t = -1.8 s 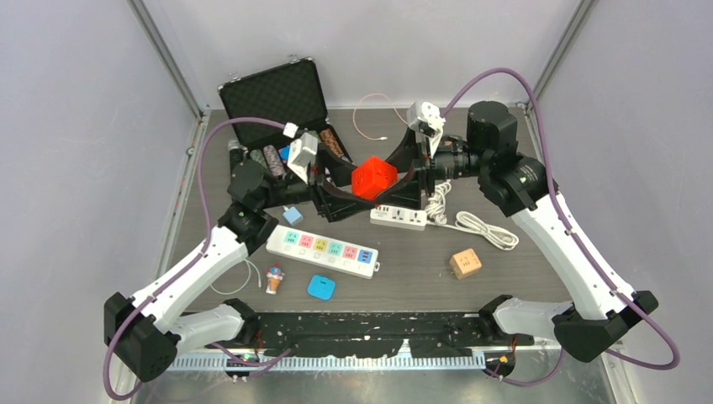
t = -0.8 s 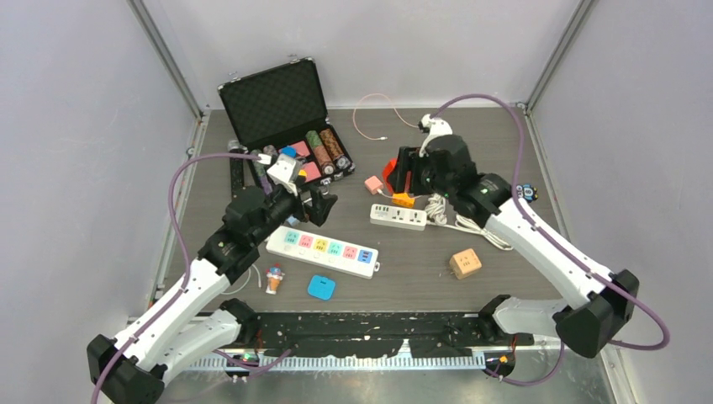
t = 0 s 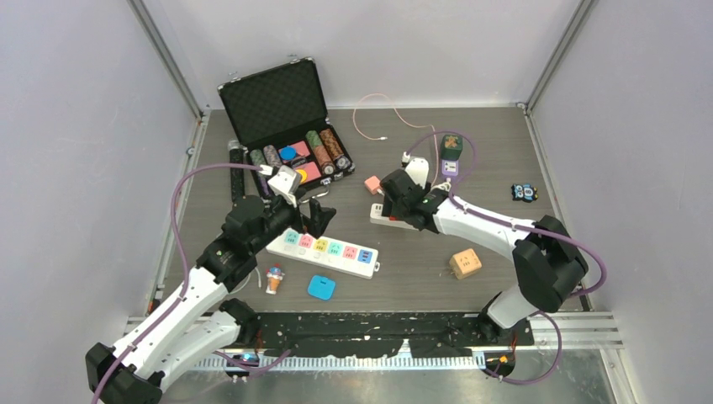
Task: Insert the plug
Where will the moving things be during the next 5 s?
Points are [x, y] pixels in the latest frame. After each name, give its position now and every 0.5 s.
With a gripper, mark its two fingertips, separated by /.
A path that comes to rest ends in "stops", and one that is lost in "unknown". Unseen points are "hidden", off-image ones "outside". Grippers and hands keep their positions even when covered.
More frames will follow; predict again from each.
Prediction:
pink charger plug: [373, 184] [373, 184] [373, 184] [373, 184] hidden [373, 184] [373, 184] [373, 184] [371, 183] [364, 166] [347, 144]
robot's left gripper: [306, 191]/[335, 208] [306, 191]/[335, 208] [306, 192]/[334, 208] [304, 191]/[333, 207] [299, 189]/[330, 204] [290, 189]/[322, 200] [290, 196]/[321, 205] [285, 197]/[316, 204] [281, 197]/[313, 204] [281, 179]/[313, 182] [288, 155]/[318, 153]
robot's right gripper: [390, 207]/[413, 210] [390, 206]/[412, 210] [391, 213]/[412, 220] [391, 213]/[413, 220] [385, 192]/[417, 202] [394, 188]/[427, 196] [384, 184]/[414, 184] [361, 184]/[384, 177] [369, 190]/[380, 185] [364, 170]/[375, 163] [348, 158]/[356, 145]

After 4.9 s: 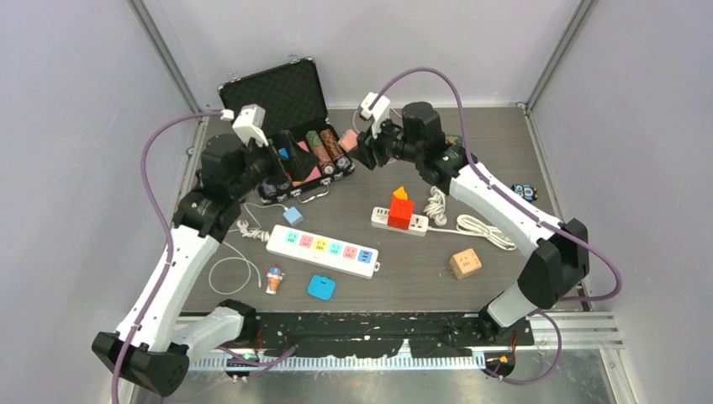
pink charger plug: [349, 141] [335, 172] [335, 181] [335, 169] [335, 153] [336, 130] [337, 120] [350, 134] [373, 154] [396, 175] [399, 195]
thin pink cable: [384, 134] [376, 136] [371, 137] [370, 135] [368, 132] [368, 125] [367, 125] [368, 130] [371, 134] [375, 138] [369, 147]
robot's left gripper: [287, 159]/[317, 157] [308, 163]/[330, 159] [327, 172]/[336, 169] [334, 171]/[337, 170] [331, 153]/[334, 151] [323, 111]/[326, 108] [328, 113]/[330, 109] [329, 114]/[331, 111] [318, 135]/[335, 122] [286, 156]/[315, 152] [282, 163]/[312, 161]
robot's right gripper: [350, 153]/[359, 140] [338, 182]/[342, 165] [338, 191]/[341, 174] [336, 196]/[342, 168] [343, 162]/[363, 138] [344, 143]/[354, 148] [337, 125]/[337, 136] [337, 121]/[336, 125] [352, 125]/[354, 127] [395, 175]/[401, 169] [402, 199]/[406, 190]

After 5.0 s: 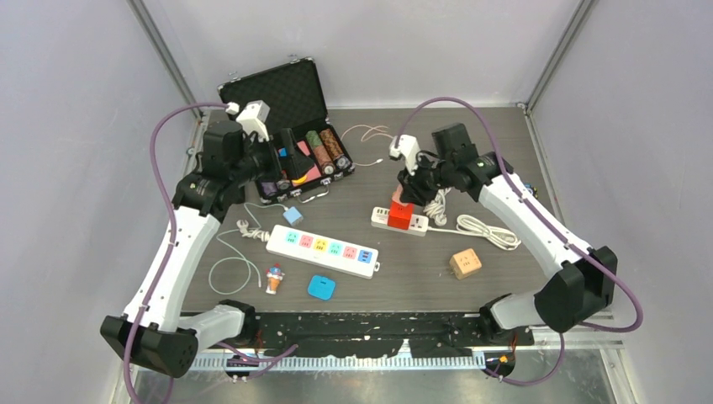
robot's left gripper: [282, 163]/[312, 161] [281, 164]/[311, 162] [282, 169]/[312, 167] [283, 169]/[312, 167] [284, 169]/[313, 166] [283, 168]/[313, 166] [283, 170]/[312, 167] [282, 170]/[312, 167] [277, 169]/[308, 166] [275, 206]/[304, 197] [279, 238]/[307, 228]
robot's right gripper: [402, 198]/[406, 190] [396, 199]/[398, 190] [399, 204]/[401, 195] [402, 206]/[404, 197] [402, 206]/[404, 197] [401, 208]/[403, 199] [401, 210]/[403, 200] [400, 211]/[402, 200] [396, 192]/[411, 162] [413, 163]/[445, 152] [348, 231]/[371, 205]

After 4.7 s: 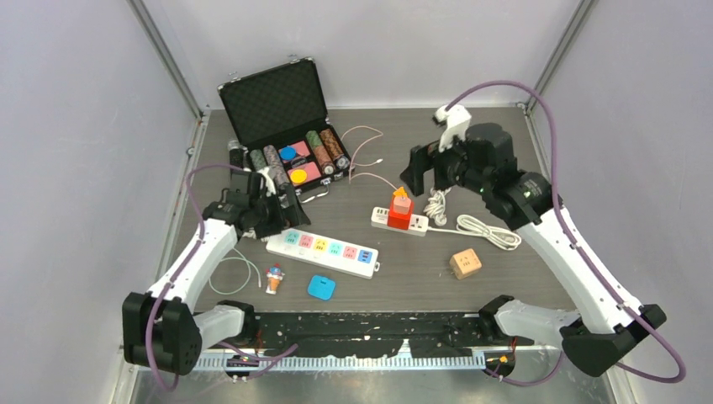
long power strip with coloured sockets: [323, 251] [323, 251] [323, 251] [331, 244] stops
tan cube socket adapter: [466, 263] [466, 263] [466, 263] [466, 263] [466, 263] [466, 263] [466, 263] [466, 263] [466, 229] [431, 169] [381, 151]
robot's left gripper: [281, 230]/[309, 220] [271, 236]/[299, 225] [263, 238]/[289, 223] [269, 242]/[294, 225] [266, 234]/[291, 217] [262, 223]/[287, 208] [263, 220]/[290, 207] [263, 216]/[289, 203] [258, 194]/[285, 182] [278, 173]/[302, 166] [306, 142]/[317, 154]
robot's right gripper: [401, 176]/[433, 161] [335, 254]/[353, 226] [345, 273]/[353, 243] [360, 263]/[365, 235] [352, 248]/[361, 218] [420, 192]/[455, 193] [454, 244]/[480, 268] [455, 252]/[476, 279] [464, 218]/[479, 235] [433, 156]/[448, 166] [371, 145]/[379, 136]

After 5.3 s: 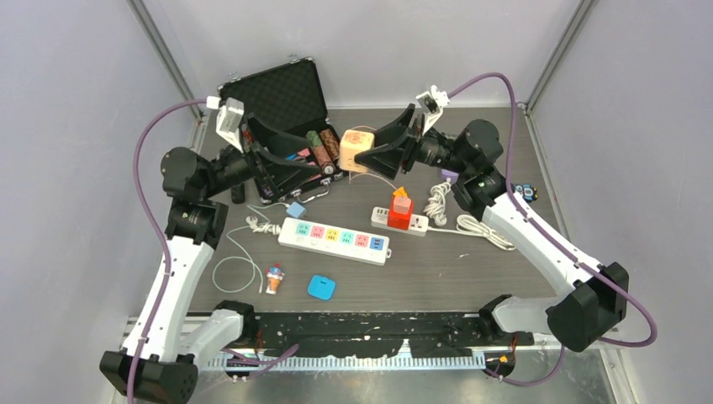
tan cube socket adapter: [356, 151] [339, 159] [339, 151] [344, 130] [354, 122] [347, 131] [347, 134] [348, 137] [342, 145] [325, 155] [331, 169]
robot's left gripper: [311, 143]/[320, 166] [303, 135]/[319, 159] [292, 132]/[315, 140] [284, 141]/[311, 145] [310, 129]/[335, 145] [333, 124]/[358, 137] [341, 126]/[361, 135] [345, 133]/[359, 139] [339, 143]/[352, 152] [319, 144]/[326, 162] [327, 156]/[329, 182]
robot's right gripper: [357, 155]/[362, 138] [339, 174]/[346, 145] [331, 170]/[343, 143] [335, 140]/[357, 127] [347, 120]/[367, 126] [345, 125]/[361, 138] [345, 126]/[359, 139] [345, 130]/[360, 143] [344, 132]/[365, 148] [357, 151]/[369, 131] [353, 145]/[363, 118]

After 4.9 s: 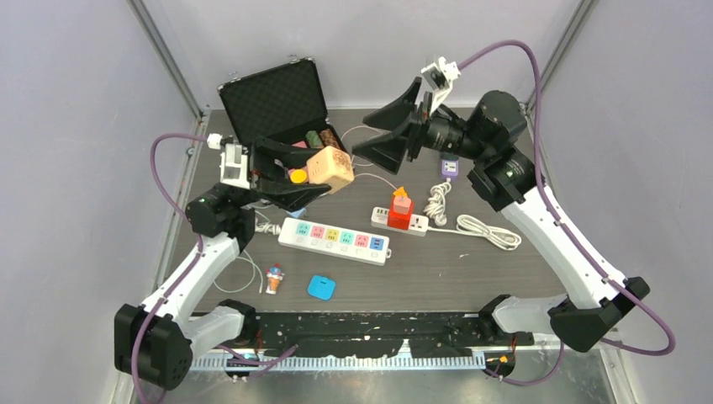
tan cube socket adapter: [331, 170] [335, 165] [341, 168] [340, 165] [349, 166] [357, 208] [364, 231] stops
robot's left gripper: [326, 156]/[329, 182] [332, 152]/[338, 176] [338, 156]/[343, 179] [336, 154]/[343, 176] [313, 145]/[336, 174] [254, 189]/[290, 192] [262, 214]/[295, 214] [268, 221]/[300, 222] stops
robot's right gripper: [354, 148]/[364, 119] [346, 138]/[359, 140] [337, 152]/[349, 158] [337, 161]/[346, 167] [342, 161]/[358, 166] [345, 208]/[368, 208] [359, 234]/[381, 236] [353, 231]/[376, 234] stops

